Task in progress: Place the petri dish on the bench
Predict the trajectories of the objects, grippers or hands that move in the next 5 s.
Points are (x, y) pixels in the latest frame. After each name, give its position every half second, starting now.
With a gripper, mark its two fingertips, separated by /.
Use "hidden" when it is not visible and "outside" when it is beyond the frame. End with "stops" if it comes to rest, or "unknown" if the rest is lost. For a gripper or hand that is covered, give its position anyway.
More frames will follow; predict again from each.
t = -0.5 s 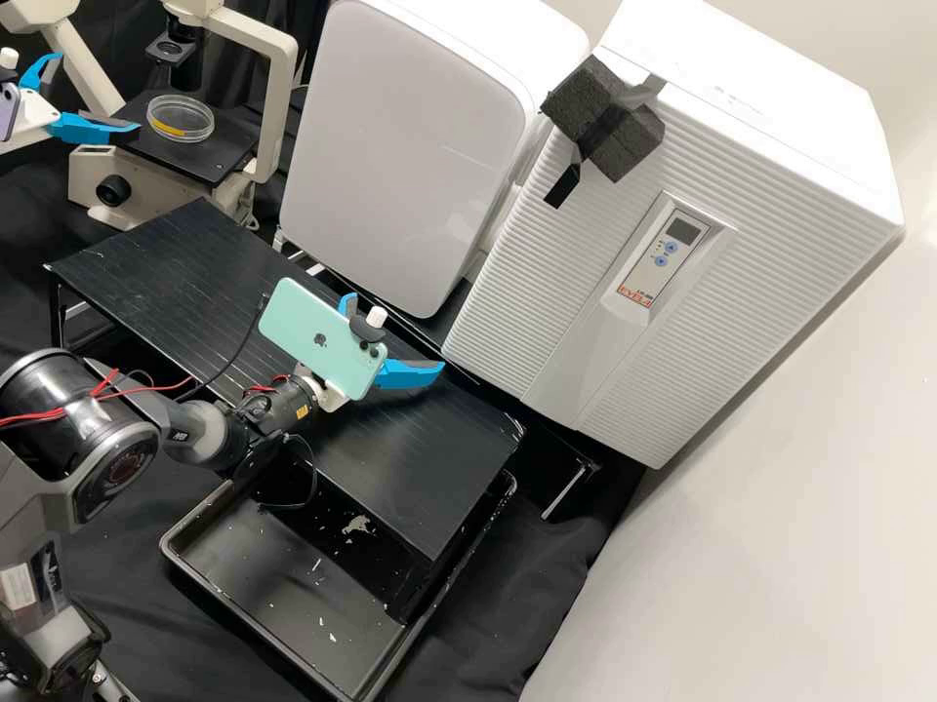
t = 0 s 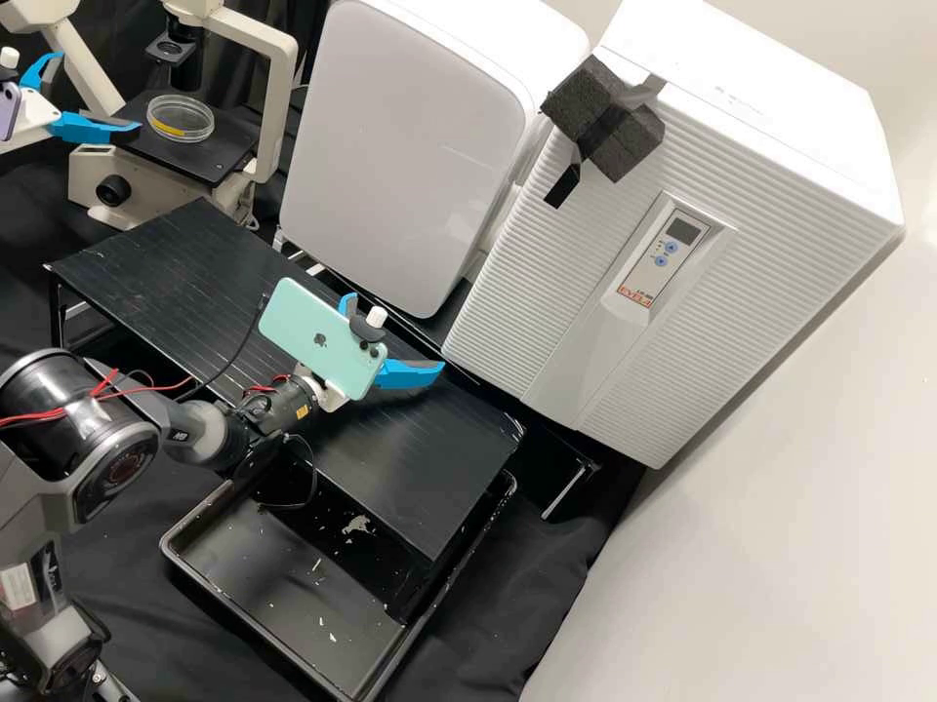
left gripper: (63, 56)/(141, 126) (88, 66)/(163, 133) (114, 77)/(186, 139) (132, 82)/(202, 142) (139, 79)/(208, 137) (142, 78)/(205, 129) (146, 79)/(195, 121) (148, 80)/(192, 119) (147, 85)/(189, 122) (142, 87)/(182, 124) (136, 89)/(174, 125)

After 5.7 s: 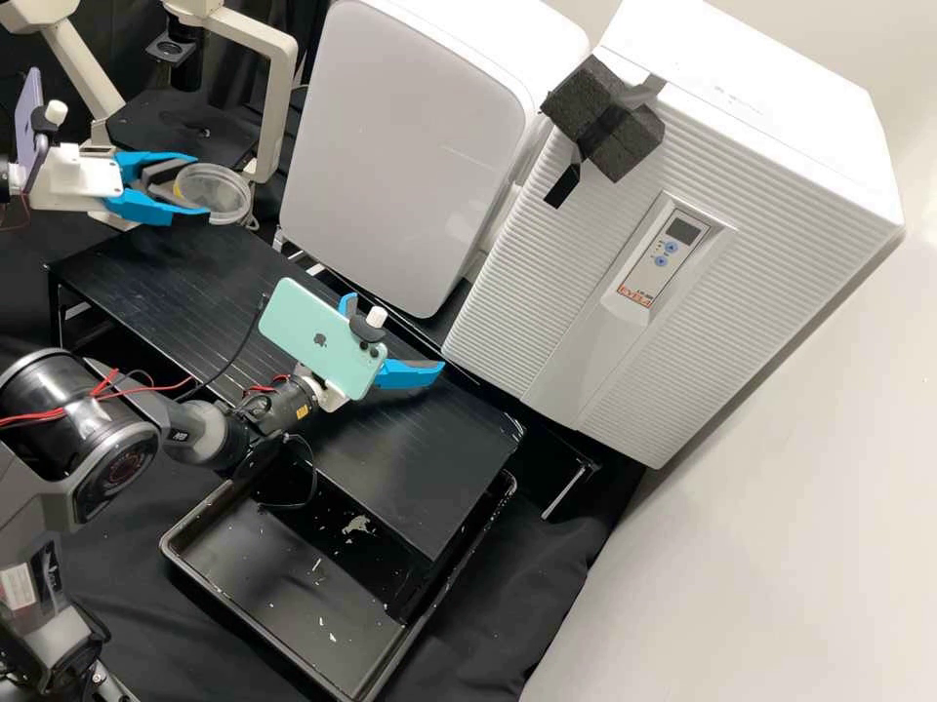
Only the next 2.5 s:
clear petri dish: (212, 195) (246, 290) (265, 309) stops
left gripper: (196, 159)/(209, 212) (247, 252)/(230, 314) (269, 278)/(253, 328) (258, 267)/(242, 324) (246, 256)/(231, 320) (158, 133)/(184, 230)

